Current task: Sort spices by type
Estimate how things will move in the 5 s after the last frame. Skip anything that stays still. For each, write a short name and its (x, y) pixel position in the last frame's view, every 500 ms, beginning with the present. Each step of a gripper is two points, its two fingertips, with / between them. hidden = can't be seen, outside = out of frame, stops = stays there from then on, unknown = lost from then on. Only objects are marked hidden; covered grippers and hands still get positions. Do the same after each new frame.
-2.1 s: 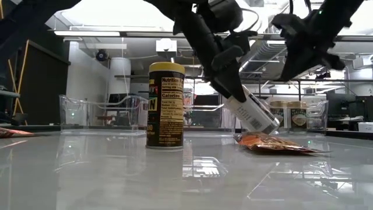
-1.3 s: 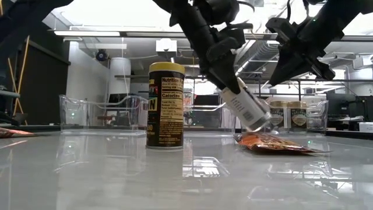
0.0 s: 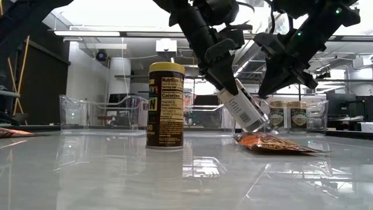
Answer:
glass spice jar with gold lid: (242, 106) (227, 112) (226, 112) (226, 113) (226, 113) (225, 113) (223, 106) (219, 91) (231, 76) (258, 71) (260, 103)
robot's left gripper: (229, 93)/(234, 92) (229, 93)/(234, 92) (218, 76)/(221, 75) (184, 37)/(185, 25) (156, 30)/(157, 15) (146, 38)/(148, 23) (146, 38)/(146, 24) (145, 34)/(142, 19) (156, 30)/(157, 13) (156, 46)/(159, 27) (155, 47)/(160, 28)
robot's right gripper: (259, 97)/(259, 97) (253, 107)/(253, 107) (256, 96)/(256, 96) (223, 40)/(227, 49) (216, 56)/(222, 67) (224, 83)/(224, 92) (226, 96)/(224, 103) (220, 98)/(221, 103) (227, 53)/(231, 60) (253, 71)/(265, 73) (251, 102)/(264, 101)

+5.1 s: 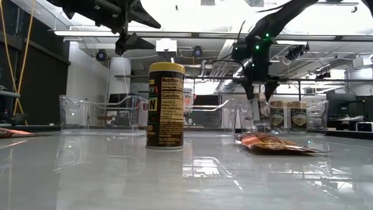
dark seasoning can with yellow lid: (166, 106) (166, 106) (166, 106) (166, 106) (166, 106) (166, 106) (166, 106) (166, 106) (167, 103) (172, 86) (127, 85)
robot's left gripper: (155, 47)/(160, 28) (155, 48)/(160, 29) (154, 50)/(158, 32) (151, 54)/(156, 37) (152, 52)/(157, 35) (146, 44)/(148, 21) (155, 45)/(140, 23) (176, 74)/(162, 65) (179, 100)/(172, 95) (178, 80)/(177, 76) (111, 62)/(119, 61)
robot's right gripper: (251, 104)/(264, 103) (248, 106)/(267, 105) (246, 95)/(263, 94) (231, 72)/(243, 79) (222, 38)/(228, 52) (224, 30)/(227, 46) (225, 22)/(227, 39) outside/(237, 12) outside/(241, 1) outside/(242, 3) (235, 3)/(244, 15)

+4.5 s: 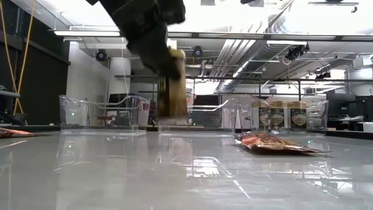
dark seasoning can with yellow lid: (172, 86) (127, 85) (100, 88) (99, 98) (97, 107) (97, 111) (96, 110) (95, 113) stops
robot's left gripper: (178, 80)/(177, 76) (111, 62)/(119, 61) (102, 96)/(111, 97) (94, 104)/(104, 104) (92, 103)/(105, 104) (92, 103)/(106, 103) (94, 101)/(107, 102) (93, 99)/(110, 100) (130, 76)/(144, 68) (145, 47)/(151, 24) (9, 11)/outside
robot's right gripper: outside/(242, 3) (235, 3)/(244, 15) (217, 7)/(230, 21) (219, 10)/(232, 24) (221, 13)/(232, 26) (225, 15)/(234, 28) (225, 15)/(234, 28) (225, 15)/(234, 28) (221, 13)/(231, 25) (221, 22)/(232, 31) outside/(220, 17)

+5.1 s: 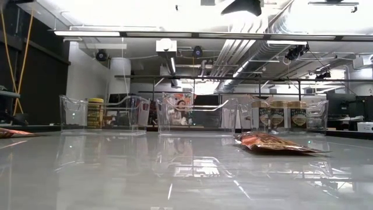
dark seasoning can with yellow lid: hidden hidden hidden hidden (109, 18) (110, 50) (111, 82) (111, 108) (110, 113) stops
robot's left gripper: outside outside outside outside (108, 13)/(115, 6) (117, 74)/(125, 73) (120, 92)/(129, 93) (109, 105)/(119, 104) (107, 105)/(121, 105) (121, 83)/(135, 79) (158, 50)/(166, 35)
robot's right gripper: outside/(220, 15) outside/(222, 8) outside/(222, 9) outside/(225, 12) (226, 4)/(229, 20) (221, 16)/(228, 29) (221, 24)/(231, 36) (221, 25)/(230, 36) (220, 24)/(229, 35) (221, 24)/(230, 36) (312, 18)/(312, 42)

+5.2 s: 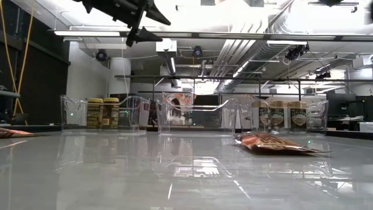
dark seasoning can with yellow lid: hidden hidden hidden hidden hidden hidden (263, 116) (260, 122) (256, 127) (252, 127) (252, 127)
robot's left gripper: (163, 40)/(170, 25) (158, 42)/(164, 28) (158, 42)/(164, 28) (158, 42)/(164, 28) (158, 42)/(164, 28) (159, 42)/(165, 27) (162, 38)/(166, 21) (167, 29)/(169, 8) (166, 25)/(167, 4) stops
robot's right gripper: outside outside outside outside outside (329, 93)/(329, 93) (241, 97)/(241, 97) (198, 101)/(198, 101) (224, 89)/(224, 89) (261, 93)/(269, 98) (256, 114)/(275, 125)

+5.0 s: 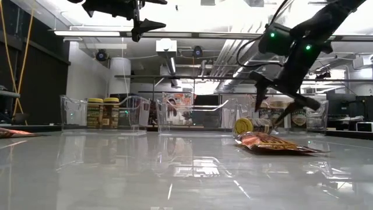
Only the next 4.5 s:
dark seasoning can with yellow lid: (252, 127) (251, 127) (261, 109) (236, 75) (212, 41) (197, 19) (196, 15) (195, 13) (194, 16) (178, 23)
robot's left gripper: (166, 25)/(167, 4) (166, 25)/(167, 4) (167, 21)/(168, 1) outside (195, 6)/(198, 22) (192, 4)/(196, 20) (192, 1)/(197, 18) (194, 1)/(199, 17) (194, 9)/(198, 20) (176, 16)/(181, 25)
robot's right gripper: (256, 114)/(275, 125) (248, 126)/(264, 138) (246, 114)/(257, 122) (235, 48)/(237, 59) (199, 32)/(202, 42) (195, 20)/(198, 31) (196, 16)/(197, 26) (195, 16)/(196, 26) (195, 13)/(196, 27) (200, 14)/(200, 27)

